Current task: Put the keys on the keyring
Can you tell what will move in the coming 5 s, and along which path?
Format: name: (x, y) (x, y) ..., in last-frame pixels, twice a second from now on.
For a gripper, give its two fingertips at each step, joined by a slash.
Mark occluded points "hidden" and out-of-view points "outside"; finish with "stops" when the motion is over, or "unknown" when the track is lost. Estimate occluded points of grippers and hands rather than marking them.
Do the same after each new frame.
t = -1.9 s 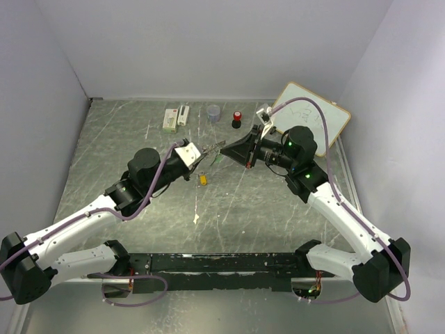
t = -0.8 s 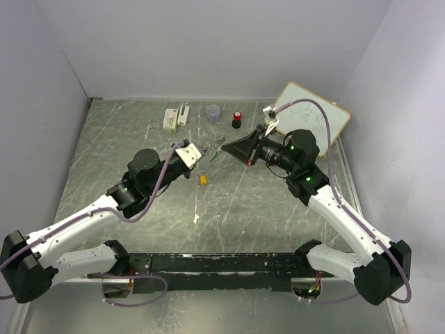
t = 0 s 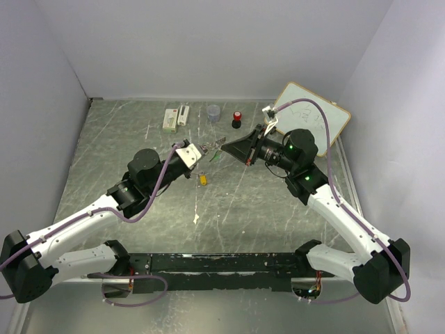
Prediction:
key with green tag: (216, 154) (216, 154) (217, 154) (217, 154) (217, 154) (218, 154) (221, 156) (224, 154) (224, 156) (226, 160) (233, 156)
robot's right gripper: (222, 146)/(222, 146) (222, 146)/(222, 145) (222, 145)/(223, 145) (223, 145)/(223, 144) (223, 145)/(223, 145) (224, 145)/(224, 145) (227, 145)/(228, 145) (231, 145)/(231, 145) (230, 147)/(230, 147) (231, 151)/(232, 151) (237, 148)/(238, 148)

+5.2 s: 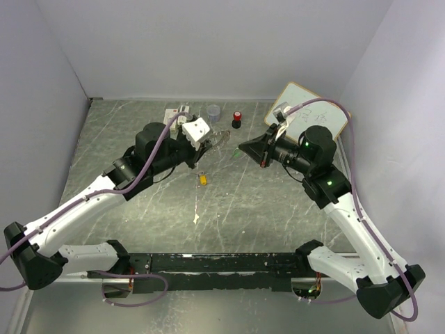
large metal keyring disc: (213, 143) (215, 145) (216, 146) (216, 148) (217, 148) (217, 149) (219, 150) stops
robot's left gripper: (210, 142)/(211, 144) (214, 147)/(215, 149) (215, 147)/(216, 149) (214, 146)/(215, 147) (215, 146)/(216, 147) (216, 147)/(217, 149) (217, 149)/(218, 150) (218, 151)/(219, 152) stops

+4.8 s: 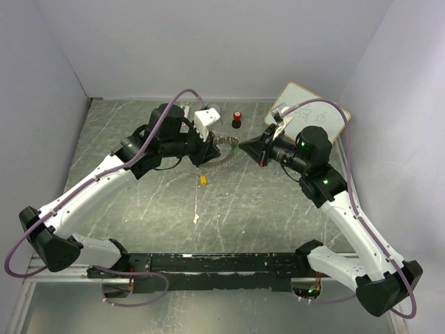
large metal keyring disc: (220, 153) (220, 154) (220, 154) (220, 154) (220, 154) (220, 153) (219, 151) (221, 148) (223, 145) stops
key with green tag: (236, 149) (237, 150) (240, 151) (242, 152) (244, 152) (246, 152) (246, 153) (242, 155) (240, 150) (239, 144) (239, 138)
robot's left gripper: (219, 152)/(220, 153) (219, 153)/(220, 154) (219, 153)/(220, 154) (219, 153)/(220, 154) (219, 153)/(220, 155) (218, 152)/(219, 153) (218, 150)/(219, 151) (219, 146)/(220, 147) (222, 142)/(223, 143) (225, 142)/(227, 143) (227, 143)/(228, 144)
robot's right gripper: (239, 144)/(240, 144) (240, 143)/(241, 143) (242, 141)/(243, 141) (243, 142)/(244, 142) (246, 142)/(246, 141) (250, 143)/(250, 143) (250, 143)/(251, 143) (244, 150)/(245, 150) (245, 143)/(246, 142) (243, 136)/(244, 135) (244, 131)/(244, 131)

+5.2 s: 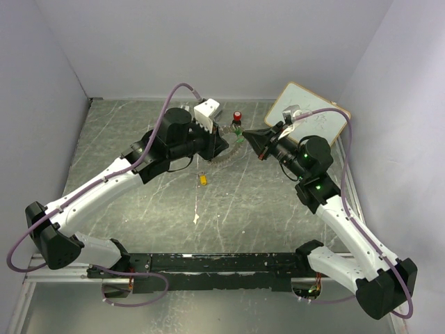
large metal keyring disc: (226, 145) (227, 146) (228, 146) (228, 146) (229, 148) (234, 147) (240, 146) (245, 144) (233, 150) (232, 151) (236, 148)
key with green tag: (239, 138) (241, 140) (242, 136) (244, 136) (246, 134) (249, 133) (251, 133) (250, 137) (246, 139) (243, 139) (242, 138)
robot's left gripper: (227, 144)/(228, 145) (228, 145)/(230, 146) (229, 145)/(230, 146) (228, 145)/(229, 146) (225, 147)/(226, 148) (225, 147)/(226, 148) (206, 162)/(218, 170) (198, 138)/(211, 145) (205, 135)/(215, 143) (221, 130)/(231, 140) (233, 135)/(242, 146)
robot's right gripper: (244, 131)/(244, 131) (244, 130)/(244, 130) (246, 127)/(247, 127) (249, 127)/(249, 127) (251, 123)/(252, 123) (248, 122)/(249, 121) (249, 121)/(250, 120) (247, 124)/(248, 123) (244, 126)/(245, 125) (242, 127)/(242, 127) (240, 127)/(241, 127)

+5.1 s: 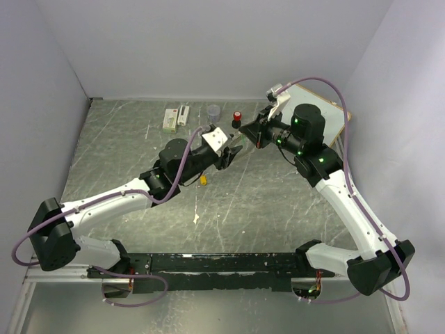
large metal keyring disc: (236, 148) (235, 148) (240, 146) (238, 149) (237, 153) (236, 157) (235, 157) (236, 153) (237, 152) (239, 152) (241, 153)
key with green tag: (242, 138) (241, 139) (241, 139) (241, 138) (238, 142) (234, 147) (236, 146) (243, 143) (246, 142) stops
robot's left gripper: (234, 136)/(243, 146) (232, 131)/(241, 141) (233, 130)/(241, 139) (236, 128)/(244, 136) (241, 132)/(241, 132) (235, 137)/(235, 137) (231, 138)/(232, 139) (222, 131)/(234, 142) (225, 127)/(236, 137) (239, 131)/(245, 139) (240, 135)/(245, 141)

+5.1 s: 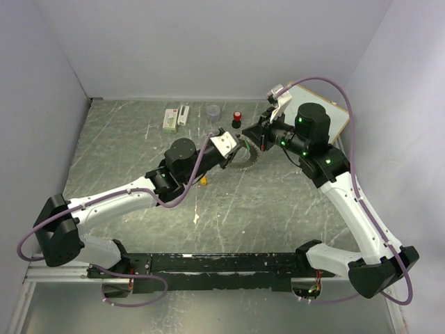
large metal keyring disc: (242, 153) (248, 151) (242, 154) (234, 156) (232, 155) (245, 151) (246, 150) (246, 152) (241, 154) stops
key with green tag: (247, 145) (246, 145) (239, 144) (234, 145) (231, 145) (239, 142) (240, 142) (242, 143) (244, 144) stops
robot's left gripper: (241, 136)/(246, 143) (243, 136)/(245, 139) (243, 136)/(243, 136) (234, 138)/(234, 138) (231, 137)/(231, 137) (220, 129)/(232, 139) (221, 126)/(232, 135) (231, 129)/(240, 138) (234, 132)/(242, 141) (236, 133)/(243, 141) (238, 136)/(245, 144)

